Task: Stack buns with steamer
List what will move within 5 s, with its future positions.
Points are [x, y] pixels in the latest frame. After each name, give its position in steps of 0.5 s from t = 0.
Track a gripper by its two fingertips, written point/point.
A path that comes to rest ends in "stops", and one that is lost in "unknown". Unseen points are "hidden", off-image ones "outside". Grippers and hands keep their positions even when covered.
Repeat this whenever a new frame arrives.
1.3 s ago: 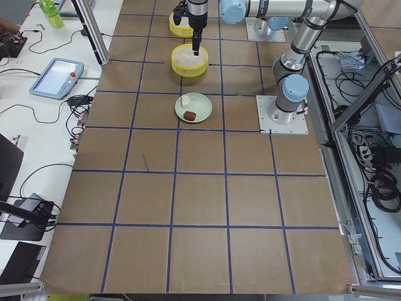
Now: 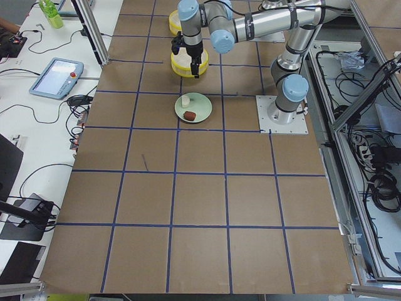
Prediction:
white bun: [185, 101] [185, 101] [185, 96] [184, 79] [183, 63] [182, 50] hidden hidden hidden hidden hidden
brown bun: [190, 116] [190, 116] [190, 116] [190, 116] [190, 116] [190, 116] [190, 116] [190, 116] [190, 116] [190, 116] [187, 107]
yellow steamer tier: [185, 23] [185, 23] [185, 23] [185, 23] [185, 23] [185, 23] [184, 23] [182, 22] [183, 30] [185, 41] [188, 48]
left gripper: [197, 78]/[195, 74] [187, 93]/[185, 90] [180, 98]/[178, 95] [180, 80]/[180, 77] [180, 63]/[181, 60] [180, 53]/[181, 50] [180, 72]/[180, 69] [180, 91]/[180, 88] [184, 104]/[182, 100] [189, 114]/[187, 109] [190, 110]/[188, 105]
right gripper: outside outside outside outside outside outside outside [184, 13]/[184, 10] [185, 20]/[185, 17] [188, 31]/[188, 27] [190, 38]/[190, 34]

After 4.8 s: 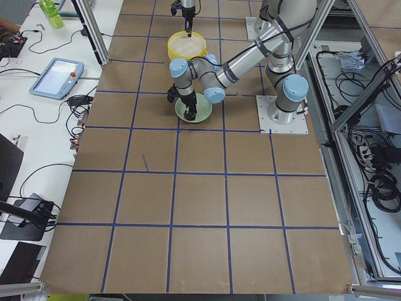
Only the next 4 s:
brown bun: [190, 116] [184, 94] [180, 74] [179, 56] [179, 49] [181, 47] stops
left gripper: [192, 119]/[190, 114] [187, 97]/[186, 93] [183, 75]/[184, 71] [183, 53]/[185, 50] [185, 45]/[187, 43] [188, 46]/[188, 43] [191, 47]/[190, 43] [192, 49]/[191, 45] [194, 51]/[192, 46]

